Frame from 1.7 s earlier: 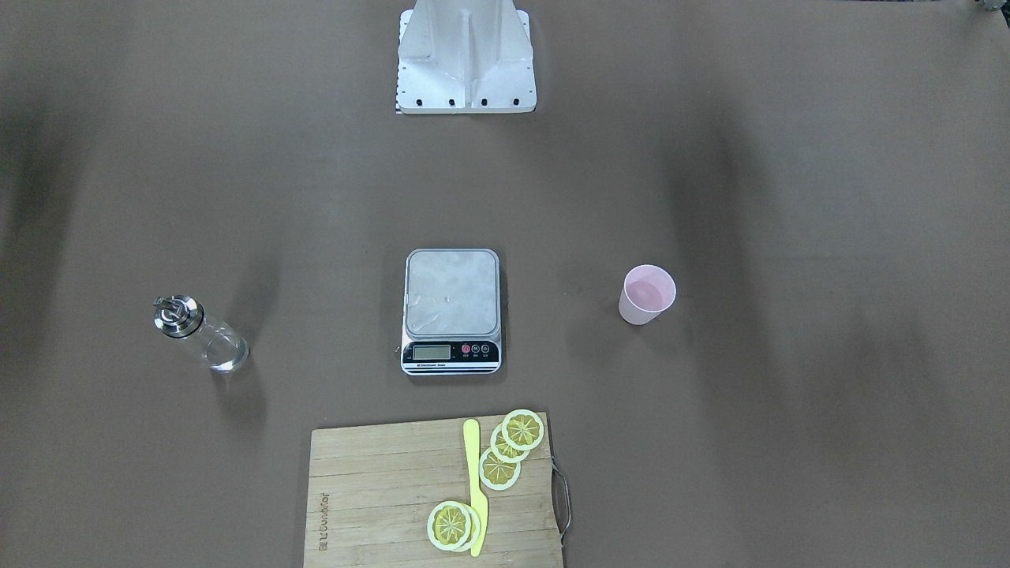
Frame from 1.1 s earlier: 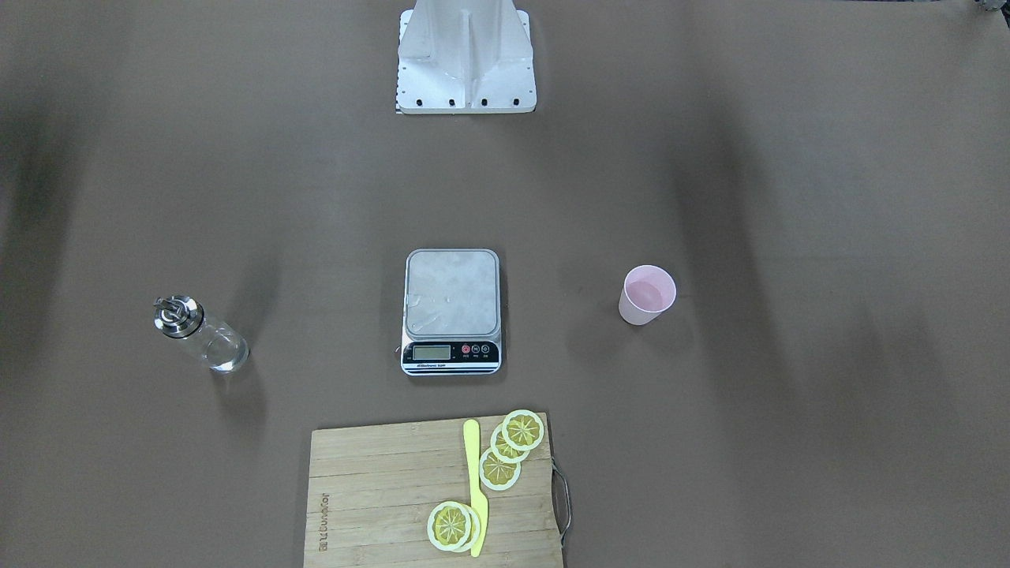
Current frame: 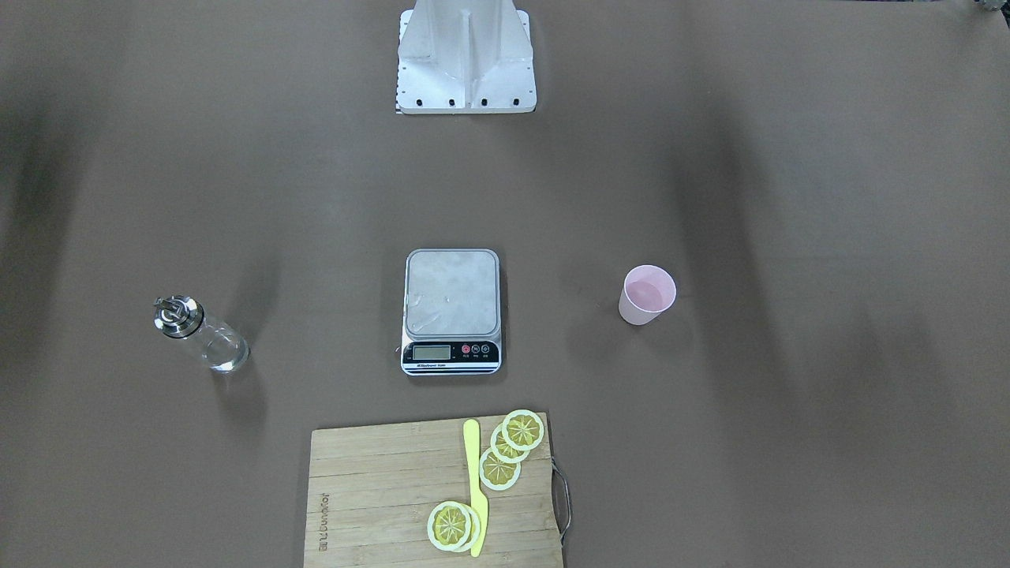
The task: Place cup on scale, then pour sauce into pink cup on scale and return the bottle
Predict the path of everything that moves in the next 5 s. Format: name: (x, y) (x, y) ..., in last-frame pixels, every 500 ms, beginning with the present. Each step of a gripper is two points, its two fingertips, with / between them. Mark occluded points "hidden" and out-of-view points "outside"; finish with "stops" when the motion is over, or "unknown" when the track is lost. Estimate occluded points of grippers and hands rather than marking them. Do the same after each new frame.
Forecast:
pink plastic cup: (645, 295) (645, 295) (645, 295) (645, 295) (645, 295) (645, 295) (645, 295) (645, 295) (643, 293) (640, 290) (615, 285)
robot's left gripper: outside outside outside outside/(1001, 225) (850, 243)/(794, 252) (742, 261)/(693, 271) (710, 269)/(663, 279) (696, 278)/(653, 287) (682, 287)/(655, 293) (663, 289)/(661, 289) (647, 278)/(646, 278)

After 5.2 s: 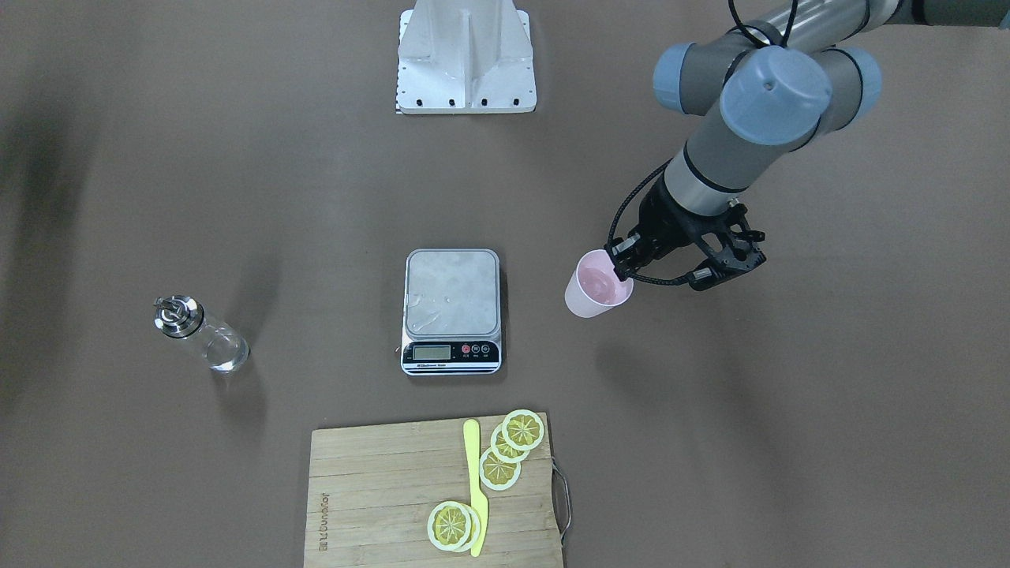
pink plastic cup: (598, 282) (541, 279) (485, 276) (457, 277) stops
robot's left gripper: (621, 274)/(619, 274) (549, 255)/(547, 256) (488, 258)/(486, 259) (479, 259)/(478, 260) (479, 265)/(476, 266) (497, 247)/(456, 260) (555, 228)/(499, 242) (585, 227)/(530, 240) (593, 230)/(538, 244) stops
robot's right gripper: outside outside outside outside outside outside outside (156, 177)/(80, 194) (228, 201)/(161, 222) (201, 239)/(137, 261) (187, 268)/(120, 287)

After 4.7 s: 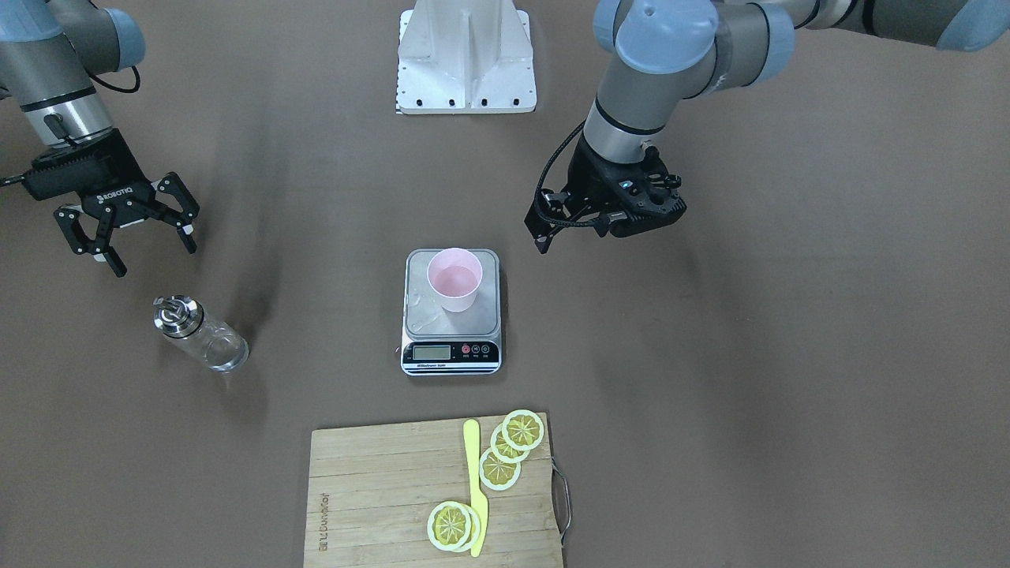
clear glass bottle with metal spout: (204, 334) (204, 334) (204, 334) (204, 334) (204, 334) (204, 334) (204, 334) (203, 335) (200, 336) (188, 343) (213, 315)
robot's right gripper: (192, 253)/(127, 274) (191, 273)/(123, 292) (211, 290)/(147, 310) (223, 299)/(162, 322) (236, 309)/(174, 331) (241, 322)/(179, 344) (239, 326)/(178, 347) (239, 332)/(179, 353) (231, 342)/(187, 357) (218, 352)/(170, 369) (241, 335)/(188, 350)

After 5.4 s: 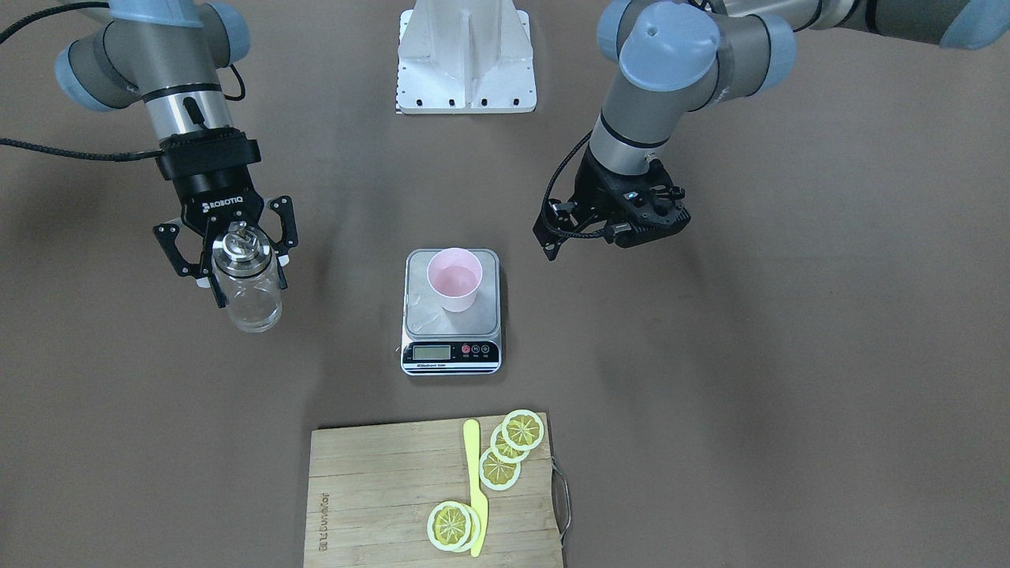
clear glass bottle with metal spout: (248, 279) (263, 274) (279, 269) (294, 268) (311, 282) (327, 296) (339, 306) (339, 304) (338, 301) (339, 299) (343, 295)
robot's left gripper: (605, 239)/(551, 253) (641, 243)/(584, 252) (795, 260)/(731, 260) (973, 258)/(900, 250) outside/(956, 249) outside/(977, 250) stops
robot's right gripper: (280, 291)/(227, 307) (301, 273)/(251, 284) (291, 276)/(249, 281) (296, 283)/(264, 286) (310, 305)/(288, 308) (325, 313)/(311, 315) (328, 320)/(319, 322) (325, 319)/(325, 319) (321, 315)/(328, 314) (314, 313)/(328, 311) (320, 309)/(332, 306)

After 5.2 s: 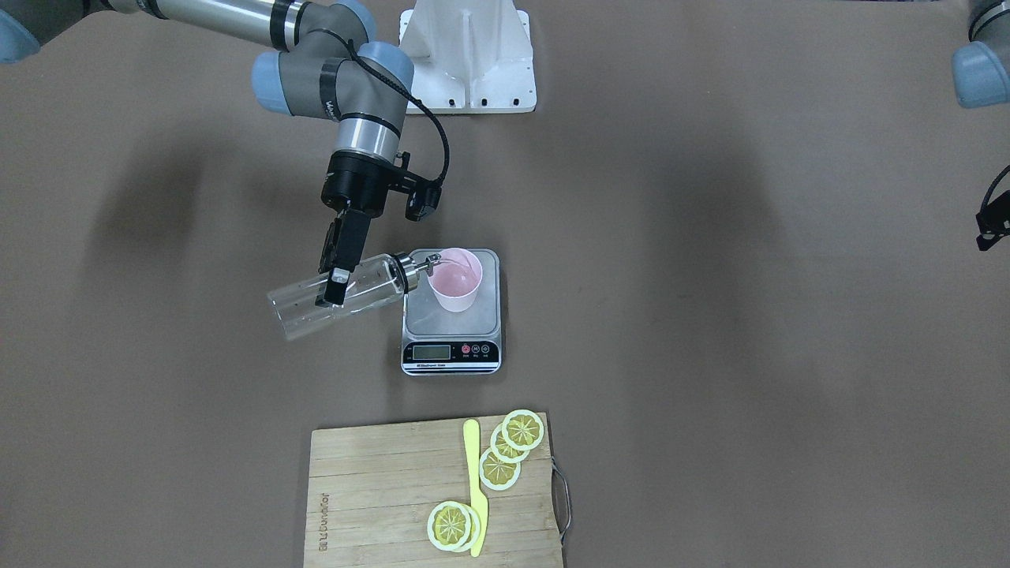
clear glass bottle with metal spout: (346, 293) (347, 293) (344, 293) (276, 301) (220, 314) (181, 333) (143, 352) (139, 364) stops
robot's right gripper: (324, 308)/(331, 305) (330, 310)/(324, 307) (343, 308)/(321, 308) (296, 310)/(255, 315) (232, 326)/(178, 335) (192, 342)/(139, 349) (174, 361)/(123, 369) (172, 372)/(122, 381) (171, 374)/(122, 385) (179, 372)/(129, 383) (182, 340)/(114, 355)

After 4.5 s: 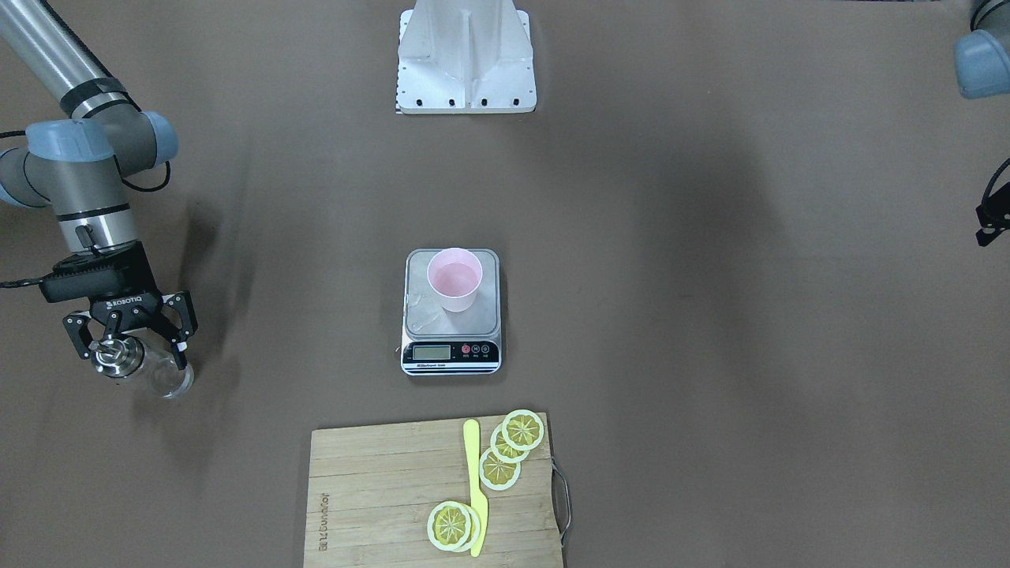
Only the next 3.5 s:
robot's left gripper: outside/(982, 243) outside/(982, 242) outside/(982, 242) outside/(983, 242) outside/(982, 241) outside/(1005, 235) outside outside
robot's right gripper: (179, 371)/(128, 382) (182, 335)/(115, 350) (178, 253)/(114, 272) (146, 213)/(84, 225) (14, 258)/outside outside outside outside

